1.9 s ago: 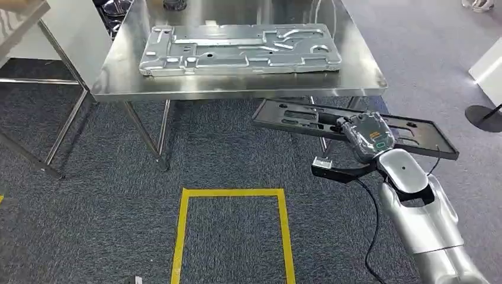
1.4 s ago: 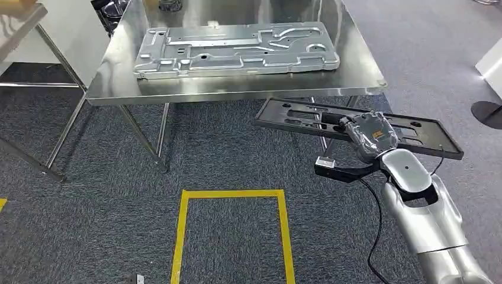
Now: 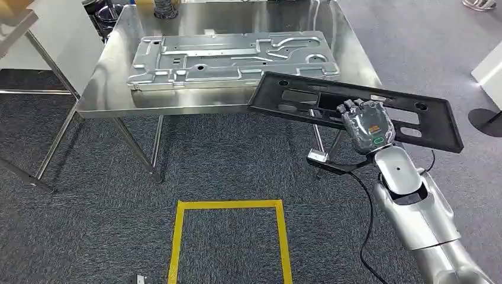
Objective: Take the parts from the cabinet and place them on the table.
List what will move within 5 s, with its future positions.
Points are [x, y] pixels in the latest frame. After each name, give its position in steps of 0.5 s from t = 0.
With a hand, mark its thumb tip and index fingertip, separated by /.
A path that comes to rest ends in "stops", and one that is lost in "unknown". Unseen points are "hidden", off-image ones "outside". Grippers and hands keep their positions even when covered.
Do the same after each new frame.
black plastic license plate frame: [355, 111] [354, 109] [352, 108] [355, 112] [348, 111] [335, 109] [307, 107] [292, 104] [283, 104] [278, 108] [275, 110]
right five-fingered robot hand: [342, 122]/[339, 107] [341, 121]/[338, 107] [340, 120]/[337, 106] [342, 123]/[339, 109] [335, 121]/[333, 108] [323, 115]/[322, 104] [298, 112]/[298, 102] [283, 108]/[283, 98] [274, 109]/[274, 99] [268, 114]/[268, 104] [266, 115]/[265, 105]

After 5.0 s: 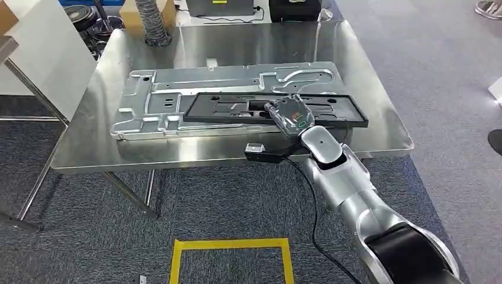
black plastic license plate frame: [275, 110] [278, 111] [279, 110] [281, 111] [280, 111] [279, 124] [279, 132] [280, 136] [281, 138] [283, 137] [285, 133]
right five-fingered robot hand: [266, 115]/[265, 105] [268, 116]/[268, 106] [269, 116]/[268, 106] [270, 116]/[270, 106] [269, 118]/[269, 107] [268, 131]/[270, 120] [266, 140]/[269, 123] [263, 146]/[269, 121] [257, 147]/[264, 113] [248, 140]/[253, 97] [239, 135]/[241, 85]

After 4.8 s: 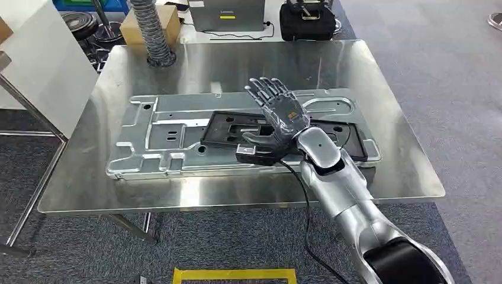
black plastic license plate frame: [284, 137] [287, 127] [290, 117] [288, 102] [285, 86] [283, 78] [276, 69] [279, 59] [275, 45] [270, 37] [270, 32]
right five-fingered robot hand: [243, 136]/[246, 87] [233, 134]/[234, 82] [226, 133]/[225, 77] [232, 130]/[232, 75] [238, 127]/[238, 72] [241, 127]/[244, 71] [241, 126]/[244, 70] [241, 126]/[246, 72] [249, 129]/[257, 77] outside outside

